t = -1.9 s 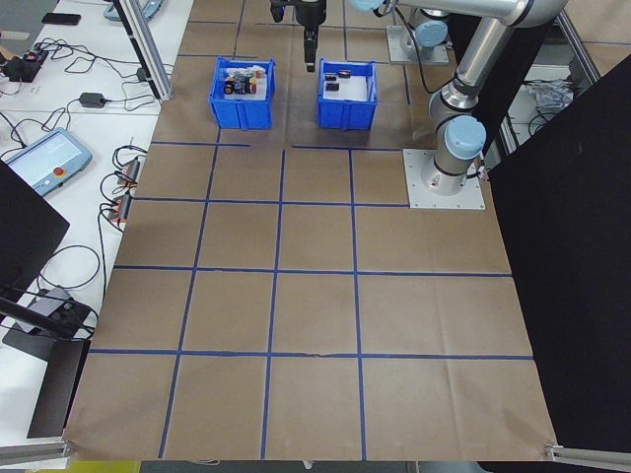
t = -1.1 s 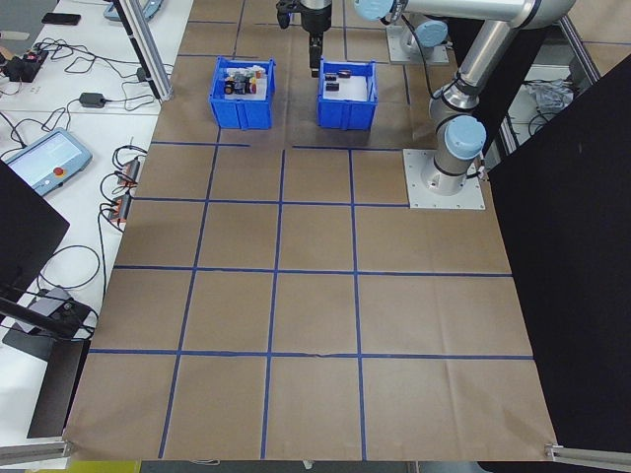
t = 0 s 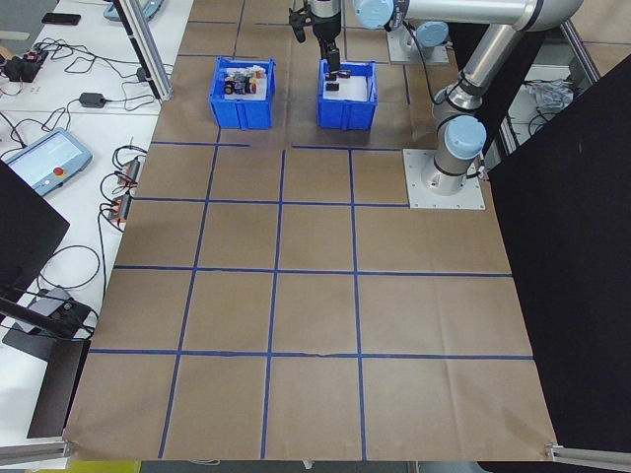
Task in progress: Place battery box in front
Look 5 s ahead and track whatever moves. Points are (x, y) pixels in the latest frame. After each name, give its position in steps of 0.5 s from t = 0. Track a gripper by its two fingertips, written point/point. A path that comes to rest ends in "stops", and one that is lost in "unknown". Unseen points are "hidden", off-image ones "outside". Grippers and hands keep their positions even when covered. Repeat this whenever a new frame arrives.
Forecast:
blue bin with dark batteries: (347, 95) (347, 95) (347, 95) (347, 95) (347, 95) (347, 95) (347, 95) (347, 95) (347, 95) (347, 95) (334, 98)
blue bin with colourful buttons: (243, 94) (243, 94) (243, 94) (243, 94) (243, 94) (243, 94) (241, 81) (239, 69) (245, 44) (261, 10) (277, 9)
left gripper: outside outside outside (255, 53)/(282, 57) (256, 69)/(282, 72) (256, 85)/(282, 88) (258, 70)/(276, 72) (259, 54)/(269, 56) (260, 46)/(266, 47) outside outside
right gripper: (333, 80)/(335, 72) (349, 77)/(362, 72) (364, 74)/(390, 71) (370, 73)/(400, 73) (365, 75)/(394, 76) (361, 77)/(388, 79) (363, 80)/(384, 81) (365, 83)/(381, 84) (368, 85)/(379, 85) (371, 87)/(377, 87) (360, 90)/(366, 90)

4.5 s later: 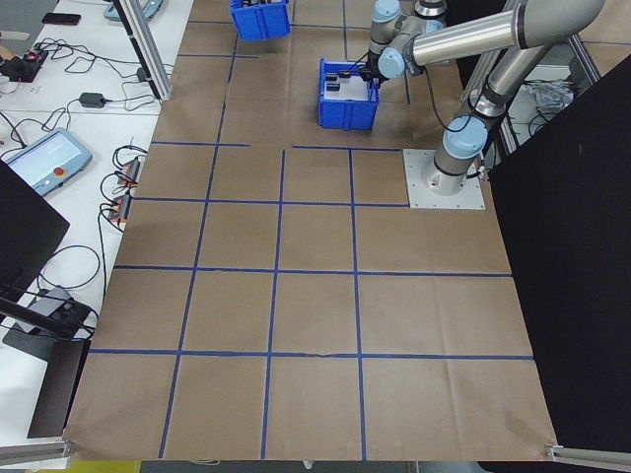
blue bin with dark batteries: (348, 95) (335, 98) (323, 102) (298, 100) (261, 93) (236, 78) (233, 76) (238, 80) (243, 84) stops
blue bin with colourful buttons: (259, 10) (275, 9) (291, 7) (300, 7) (303, 9) (304, 10) (305, 11) (306, 13) (306, 14) (313, 22) (322, 33)
right gripper: (372, 87)/(378, 87) (361, 89)/(367, 89) (350, 92)/(356, 92) (325, 90)/(332, 90) (286, 83)/(294, 83) (259, 65)/(266, 65) (249, 58)/(261, 59) (245, 56)/(263, 58) (240, 55)/(265, 57) (246, 59)/(266, 59) (256, 66)/(266, 62)

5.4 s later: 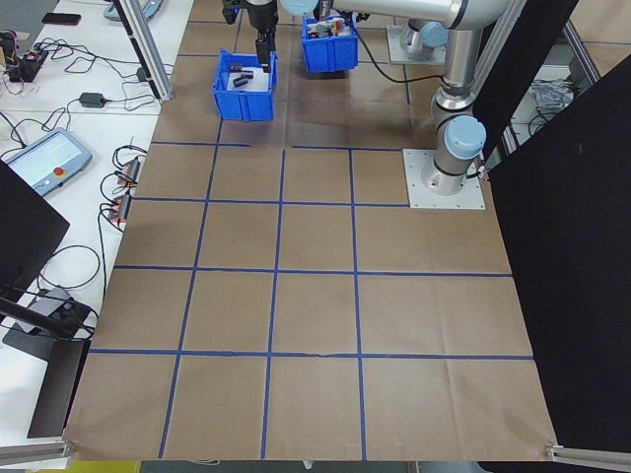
blue bin with colourful buttons: (330, 42) (332, 49) (333, 56) (331, 66) (328, 75) (329, 78) stops
left gripper: (351, 27)/(356, 27) (354, 33)/(359, 33) (357, 39)/(362, 39) (354, 50)/(360, 51) (352, 60)/(358, 61) (352, 63)/(359, 64) (345, 55)/(362, 59) (340, 50)/(365, 56) outside outside outside
right gripper: (265, 72)/(265, 64) (288, 75)/(288, 68) (310, 79)/(310, 71) stops

